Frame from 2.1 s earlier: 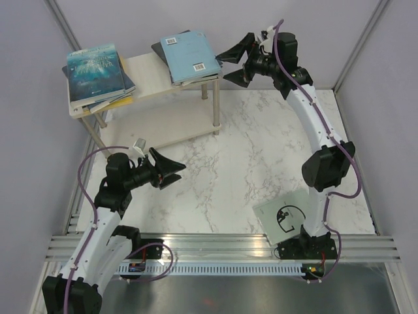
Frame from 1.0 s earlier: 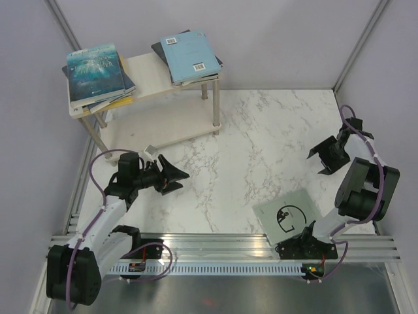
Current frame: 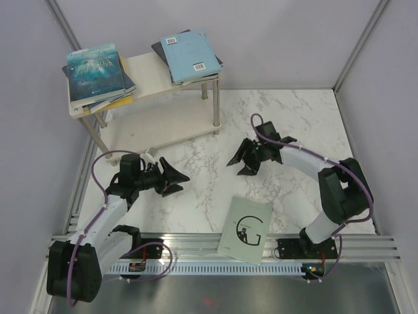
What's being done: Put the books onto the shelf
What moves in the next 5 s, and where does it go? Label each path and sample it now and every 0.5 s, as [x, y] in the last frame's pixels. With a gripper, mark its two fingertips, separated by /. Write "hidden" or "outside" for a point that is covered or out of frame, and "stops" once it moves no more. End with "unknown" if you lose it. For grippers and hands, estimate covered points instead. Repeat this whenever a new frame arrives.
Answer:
pale green book with G: [246, 230] [246, 230] [246, 230] [241, 229] [228, 197] [219, 163] [216, 146] [213, 129] [207, 87] [199, 50] [200, 44]
robot's left gripper: [183, 187]/[189, 179] [197, 214]/[208, 208] [218, 222]/[229, 219] [232, 228]/[236, 226] [221, 202]/[223, 200] [209, 159]/[210, 157] [209, 151]/[209, 148] [198, 147]/[196, 134] [186, 166]/[187, 154] [185, 168]/[187, 156] [185, 169]/[186, 158]
robot's right gripper: [229, 165]/[238, 174] [259, 192]/[275, 201] [257, 216]/[272, 227] [247, 214]/[257, 225] [241, 186]/[252, 201] [233, 161]/[242, 175] [231, 150]/[232, 152] [228, 127]/[229, 130] [229, 86]/[229, 90] [218, 41]/[218, 45] [212, 49]/[212, 54]

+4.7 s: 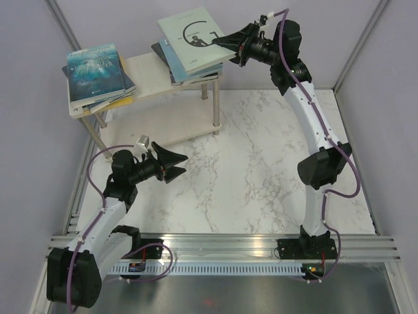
pale green book with G: [197, 40] [201, 46] [205, 50] [205, 50] [204, 50] [195, 50] [191, 50] stops
robot's left gripper: [185, 168]/[187, 157] [185, 169]/[187, 158] [185, 168]/[187, 157] [184, 169]/[187, 159] [184, 170]/[187, 160] [184, 172]/[187, 162] [182, 170]/[186, 160] [162, 147]/[175, 139] [127, 160]/[148, 154] [127, 172]/[146, 165] [132, 156]/[151, 152]
robot's right gripper: [214, 41]/[214, 46] [212, 34]/[213, 55] [229, 42]/[234, 62] [233, 50]/[238, 66] [233, 50]/[234, 54] [217, 54]/[218, 57] [232, 48]/[234, 54] [254, 78]/[260, 89] [252, 132]/[262, 141] [257, 145]/[271, 152] [260, 148]/[277, 156]

